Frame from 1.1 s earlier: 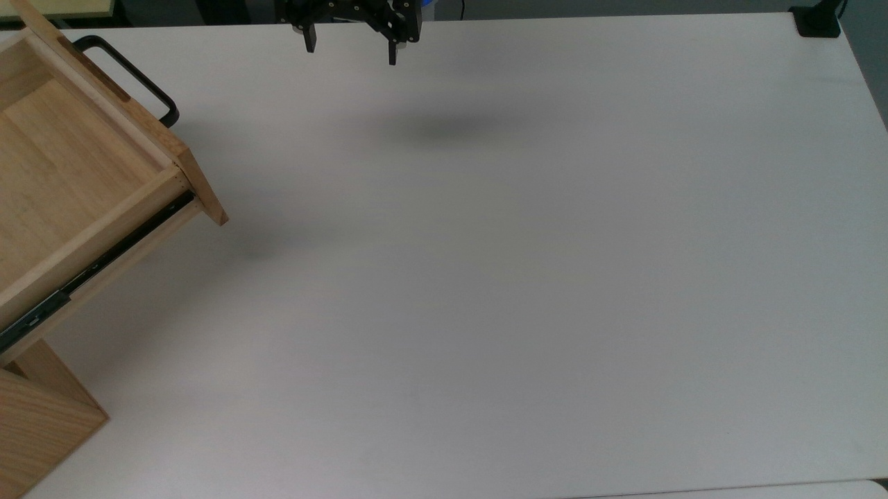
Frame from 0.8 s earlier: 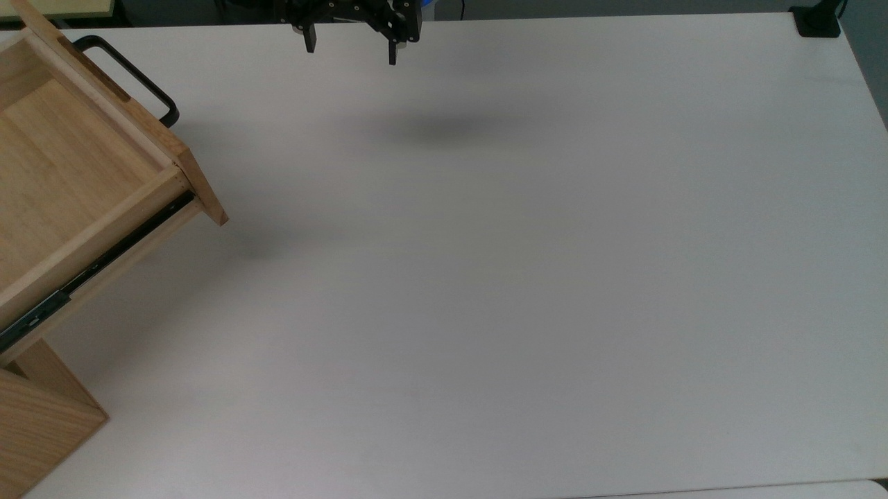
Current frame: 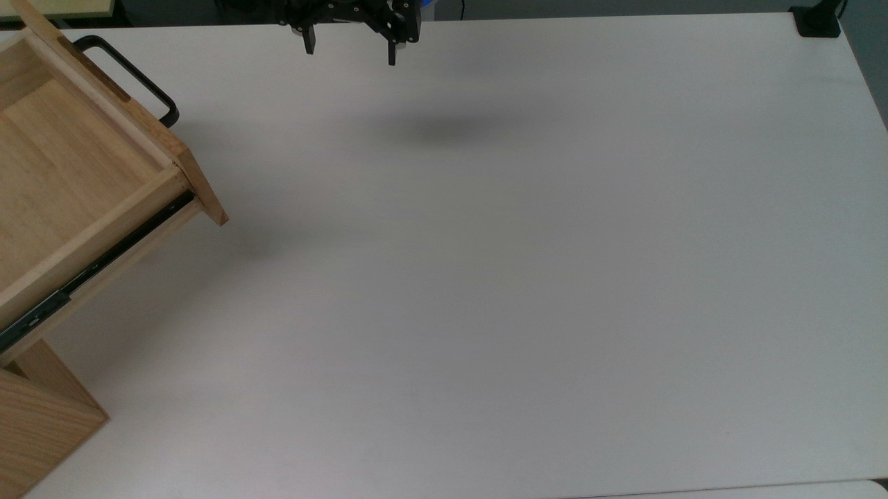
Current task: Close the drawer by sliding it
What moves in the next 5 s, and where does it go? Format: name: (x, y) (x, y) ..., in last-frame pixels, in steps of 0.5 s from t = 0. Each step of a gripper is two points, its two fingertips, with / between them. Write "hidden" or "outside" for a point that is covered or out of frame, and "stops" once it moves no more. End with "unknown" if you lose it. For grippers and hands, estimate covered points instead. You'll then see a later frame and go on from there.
wooden drawer with black handle: (72, 186) (72, 186) (72, 186) (72, 186) (70, 188) (42, 219) (22, 268) (13, 311) (8, 332) (6, 340) (5, 342)
gripper: (315, 49)/(390, 61) (314, 50)/(387, 61) (323, 57)/(356, 68) (313, 82)/(326, 92) (208, 139)/(219, 150) (142, 161)/(151, 172) (74, 229)/(83, 241) (15, 246)/(24, 259) outside outside outside

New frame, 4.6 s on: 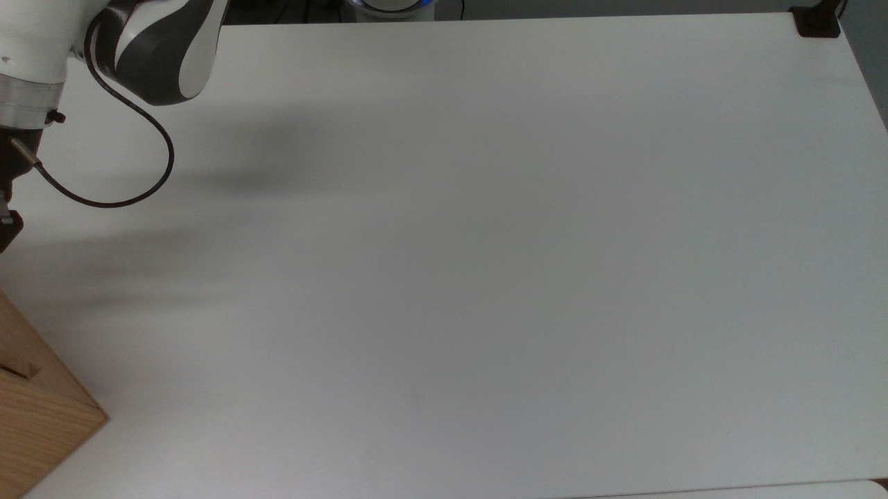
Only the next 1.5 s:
gripper: outside outside outside (50, 183)/(72, 200)

